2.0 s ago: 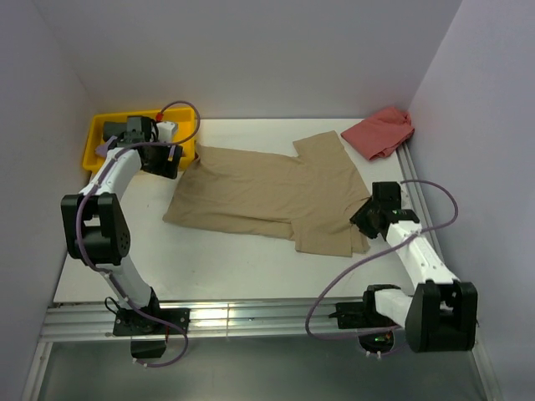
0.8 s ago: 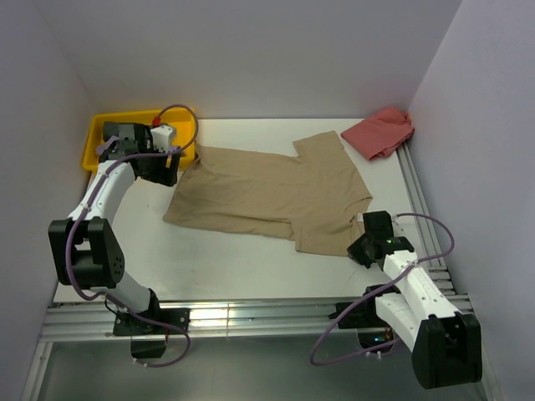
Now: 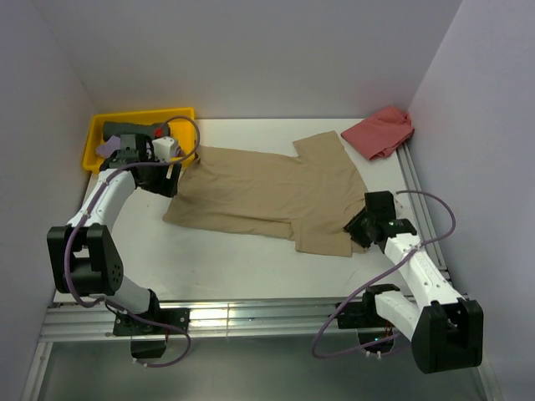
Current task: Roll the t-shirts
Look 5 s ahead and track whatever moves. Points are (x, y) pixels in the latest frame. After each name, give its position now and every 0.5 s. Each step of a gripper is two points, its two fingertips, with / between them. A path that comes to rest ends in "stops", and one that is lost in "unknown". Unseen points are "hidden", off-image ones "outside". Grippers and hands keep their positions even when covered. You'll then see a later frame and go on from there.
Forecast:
robot's left gripper: (156, 186)/(176, 192) (157, 187)/(177, 193) (157, 187)/(177, 193) (157, 187)/(177, 193) (159, 190)/(178, 196) (160, 195)/(178, 201) stops
robot's right gripper: (345, 230)/(351, 237) (346, 249)/(351, 254) (347, 250)/(351, 254) (348, 247)/(348, 247) (341, 208)/(341, 208) (337, 192)/(337, 192) (344, 184)/(344, 184) (340, 182)/(342, 185) (331, 186)/(340, 194) (312, 204)/(323, 214) (305, 195)/(315, 205)

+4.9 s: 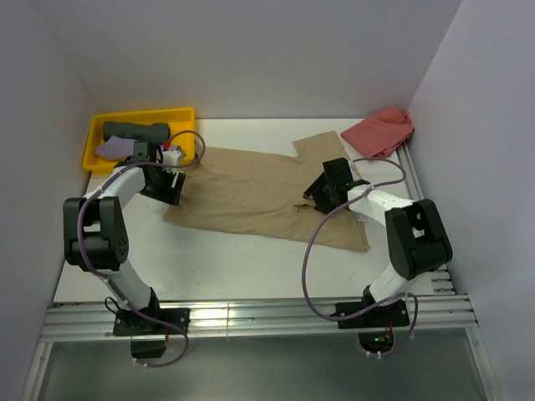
tan t-shirt: (277, 193) (277, 193) (277, 193) (277, 193) (277, 193) (277, 193) (277, 193) (277, 193) (275, 194) (271, 204) (267, 216)
robot's left gripper: (160, 198)/(178, 203) (160, 198)/(178, 203) (156, 195)/(176, 201) (143, 205)/(162, 209) (157, 217)/(173, 219) (163, 214)/(174, 215) (171, 214)/(173, 214) (172, 214)/(172, 214) (170, 219)/(170, 219) (159, 226)/(159, 226) (155, 245)/(155, 245)
robot's right gripper: (305, 196)/(315, 207) (299, 179)/(309, 189) (301, 163)/(311, 173) (327, 208)/(338, 220) (337, 233)/(347, 246) (339, 243)/(349, 257) (349, 247)/(359, 262) (358, 248)/(359, 249) (356, 237)/(356, 237) (362, 243)/(362, 243) (367, 256)/(367, 256)

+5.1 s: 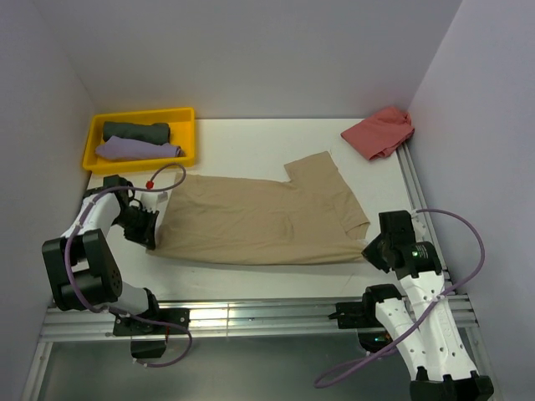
robot's left gripper: (154, 247)/(154, 247) (145, 249)/(158, 253) (143, 204)/(157, 208) (165, 175)/(177, 178) (171, 176)/(180, 178) (180, 176)/(180, 176) (180, 176)/(180, 176) (182, 176)/(182, 176) (183, 175)/(183, 175) (184, 175)/(184, 175) (182, 168)/(182, 168)
robot's right gripper: (367, 257)/(367, 257) (362, 253)/(371, 261) (354, 226)/(366, 236) (341, 200)/(352, 207) (340, 189)/(349, 195) (334, 172)/(343, 179) (325, 154)/(337, 162) (326, 152)/(338, 158) (320, 156)/(329, 159) (325, 158)/(325, 158) (326, 157)/(326, 157)

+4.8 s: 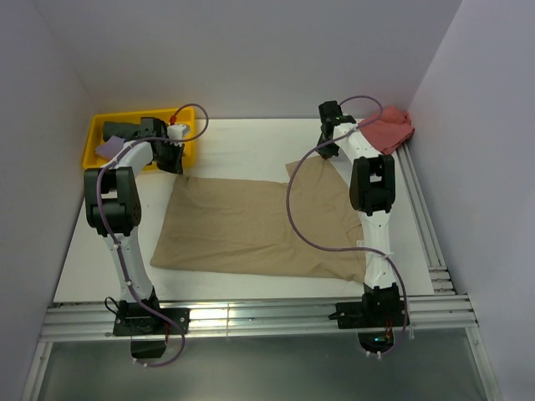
robot's left gripper: (183, 172)/(183, 172) (180, 164)/(180, 164) (179, 162)/(179, 162) (174, 157)/(174, 157) (174, 181)/(174, 181) (168, 199)/(168, 199) (165, 205)/(165, 205) (166, 216)/(166, 216) (154, 208)/(165, 212) (154, 190)/(165, 194) (166, 193)/(177, 197)
robot's right gripper: (325, 158)/(325, 158) (335, 149)/(335, 149) (344, 143)/(344, 143) (351, 165)/(351, 165) (354, 200)/(354, 200) (357, 213)/(357, 213) (359, 223)/(359, 223) (361, 231)/(361, 231) (356, 230)/(364, 238) (337, 207)/(346, 213) (322, 216)/(323, 217)

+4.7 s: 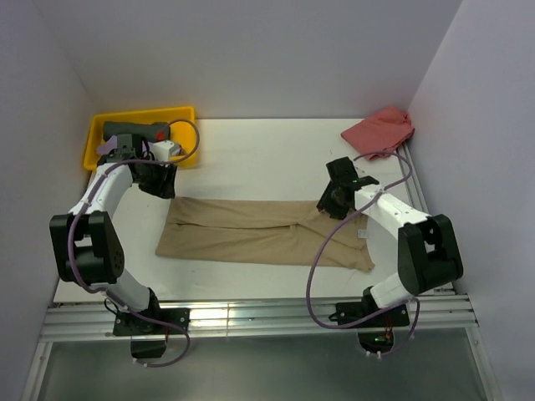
robot's left gripper: (163, 192)/(174, 196) (168, 195)/(178, 199) (169, 199)/(179, 203) (169, 200)/(179, 204) (169, 201)/(179, 204) (170, 203)/(179, 207) (170, 204)/(180, 208) (170, 205)/(180, 209) (171, 211)/(179, 214) (173, 223)/(173, 223) (168, 221)/(174, 224)
robot's right gripper: (321, 210)/(331, 215) (319, 218)/(319, 218) (315, 214)/(325, 218) (323, 211)/(330, 213) (326, 215)/(326, 215) (317, 219)/(317, 219) (307, 245)/(308, 245) (307, 241)/(315, 244) (322, 237)/(330, 241) (331, 236)/(341, 243) (335, 236)/(346, 245)

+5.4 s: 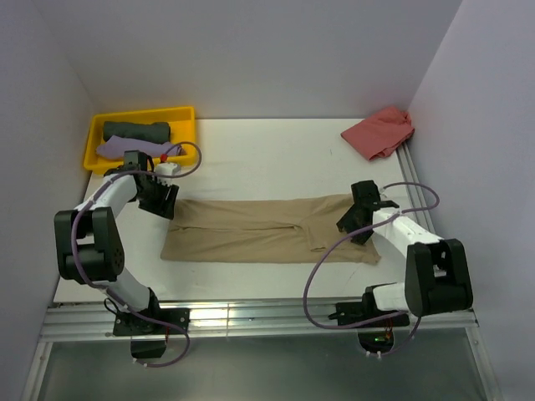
tan t-shirt: (271, 231) (294, 227) (299, 226) stops
robot's left gripper: (161, 213)/(173, 217) (166, 202)/(179, 207) (185, 206)/(196, 208) (197, 209)/(207, 210) (201, 208)/(201, 208) stops
robot's right gripper: (342, 230)/(353, 240) (371, 223)/(381, 232) (347, 211)/(359, 220) (263, 223)/(278, 228) (205, 241)/(220, 243) (195, 254)/(208, 255) (196, 259)/(207, 259) (188, 255)/(199, 254) (195, 261)/(200, 261) (197, 261)/(197, 261) (199, 251)/(199, 251)

